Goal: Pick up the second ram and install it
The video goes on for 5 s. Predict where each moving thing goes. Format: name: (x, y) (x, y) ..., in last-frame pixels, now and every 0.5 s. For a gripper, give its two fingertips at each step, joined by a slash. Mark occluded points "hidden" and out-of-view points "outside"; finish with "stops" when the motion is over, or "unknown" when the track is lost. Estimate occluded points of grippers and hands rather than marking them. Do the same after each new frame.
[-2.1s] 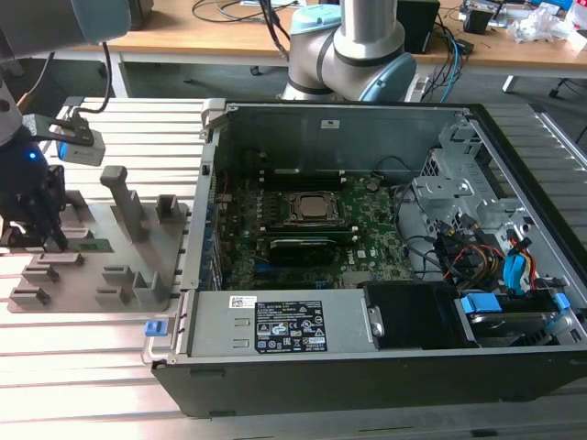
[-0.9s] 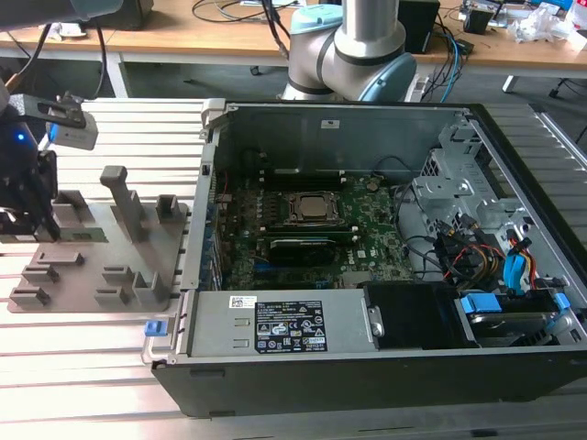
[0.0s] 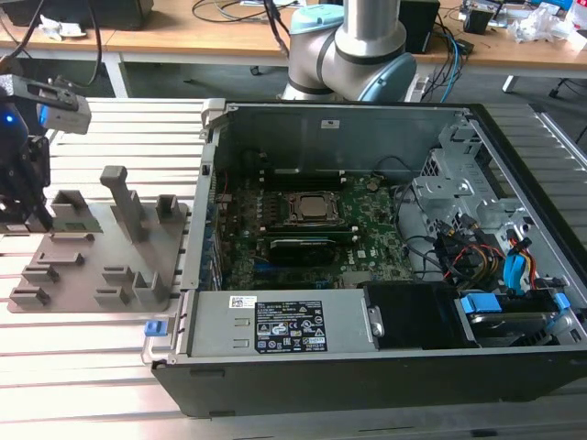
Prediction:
green RAM stick: (42, 225) (38, 219) (34, 213) (31, 209) (28, 203) (24, 197) (19, 189) (14, 183) (9, 176) (4, 167) (1, 161)
black gripper: (39, 230)/(43, 225) (35, 224)/(39, 218) (31, 217)/(35, 212) (29, 213)/(32, 208) (25, 208)/(29, 202) (21, 202)/(25, 196) (16, 194)/(19, 189) (11, 188)/(15, 182) (6, 181)/(10, 175) (1, 172)/(5, 167) (0, 166)/(2, 161)

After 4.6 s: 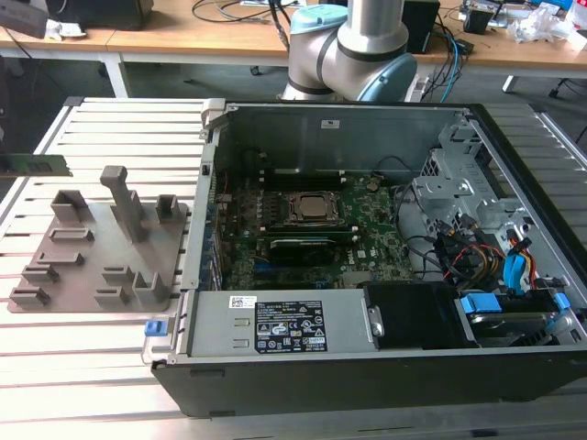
green RAM stick: (3, 165) (1, 160) (10, 159) (29, 159) (60, 159) (83, 159) (102, 159) (123, 159) (141, 159) (161, 159) (180, 159)
black gripper: (0, 170)/(4, 165) (0, 165)/(2, 160) (9, 163)/(11, 158) (27, 163)/(31, 158) (59, 163)/(63, 158) (83, 163)/(86, 158) (101, 163)/(105, 158) (122, 163)/(125, 158) (140, 163)/(143, 158) (159, 163)/(162, 158) (179, 163)/(181, 158)

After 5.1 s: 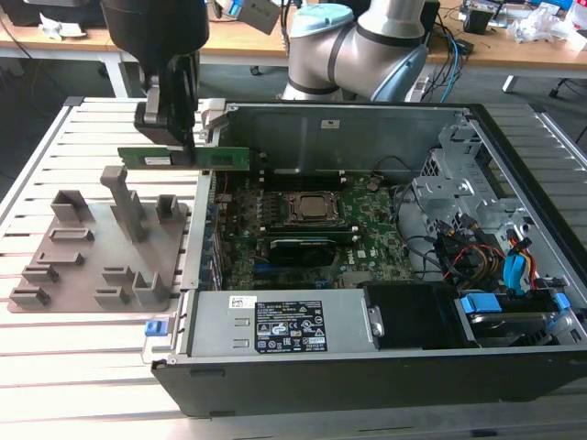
green RAM stick: (184, 159) (210, 159) (234, 159) (258, 159) (281, 159) (304, 159) (330, 159) (350, 159) (380, 159) (404, 159) (424, 159)
black gripper: (182, 163)/(185, 158) (208, 163)/(210, 158) (232, 163)/(234, 158) (256, 163)/(258, 158) (280, 163)/(281, 158) (304, 163)/(304, 158) (330, 163)/(329, 158) (350, 163)/(349, 158) (382, 163)/(380, 158) (406, 163)/(404, 158) (426, 163)/(424, 158)

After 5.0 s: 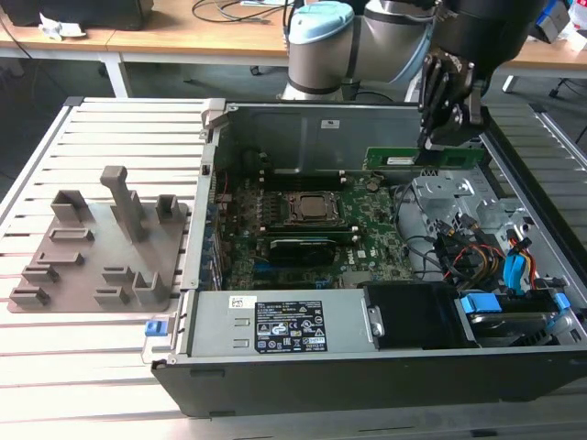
green RAM stick: (424, 159) (450, 158) (461, 158) (458, 158) (436, 159) (413, 171) (399, 180) (386, 186) (372, 199) (355, 212) (340, 209)
black gripper: (426, 163)/(424, 158) (452, 163)/(450, 157) (464, 162)/(461, 157) (460, 163)/(458, 157) (437, 164)/(435, 159) (414, 175)/(412, 170) (400, 184)/(398, 179) (387, 190)/(385, 184) (373, 203)/(372, 197) (356, 215)/(355, 210) (341, 213)/(340, 207)

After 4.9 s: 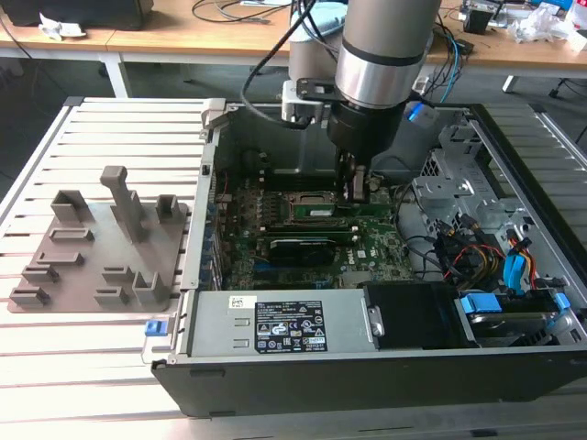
green RAM stick: (342, 211) (333, 203) (330, 198) (330, 196) (330, 197) (328, 200) (327, 205) (325, 209) (324, 213) (323, 217) (322, 221)
black gripper: (343, 214)/(342, 209) (334, 207)/(334, 201) (330, 202)/(330, 197) (330, 200)/(330, 194) (330, 201)/(330, 195) (329, 204)/(329, 198) (328, 209)/(328, 203) (326, 213)/(326, 208) (325, 217)/(325, 211) (324, 220)/(324, 215) (323, 223)/(323, 218)

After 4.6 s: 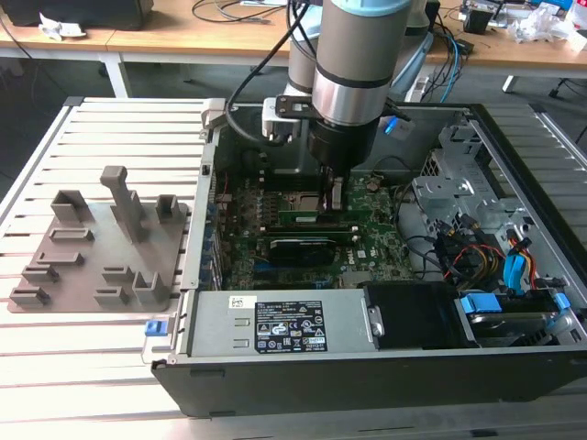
green RAM stick: (323, 218) (322, 221) (321, 224) (320, 227) (319, 230) (318, 234) (319, 233) (320, 229) (321, 224) (322, 217) (323, 209)
black gripper: (324, 221)/(324, 215) (323, 224)/(323, 219) (322, 227)/(322, 222) (322, 230)/(322, 225) (321, 233)/(321, 228) (320, 237)/(320, 232) (321, 235)/(321, 231) (321, 232)/(321, 227) (323, 227)/(323, 222) (323, 220)/(323, 215) (324, 212)/(324, 207)

